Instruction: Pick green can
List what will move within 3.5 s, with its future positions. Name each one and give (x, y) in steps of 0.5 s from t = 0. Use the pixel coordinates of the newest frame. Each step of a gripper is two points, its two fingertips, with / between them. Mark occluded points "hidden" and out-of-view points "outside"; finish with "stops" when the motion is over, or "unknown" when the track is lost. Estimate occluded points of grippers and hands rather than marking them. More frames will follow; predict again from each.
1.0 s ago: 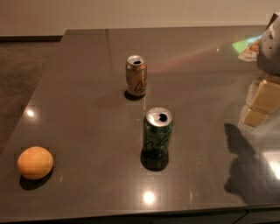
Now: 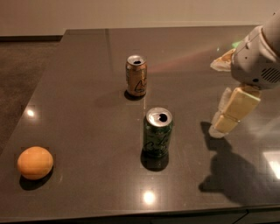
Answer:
green soda can: (157, 133) (157, 133) (157, 133) (157, 133) (156, 133) (160, 124) (165, 108) (169, 89)
robot gripper: (213, 134)/(211, 66) (191, 149)/(191, 78) (169, 164)/(171, 90) (153, 163)/(158, 99) (143, 146)/(148, 112) (146, 134)/(151, 103) (151, 113)/(157, 84) (155, 92)/(163, 61)

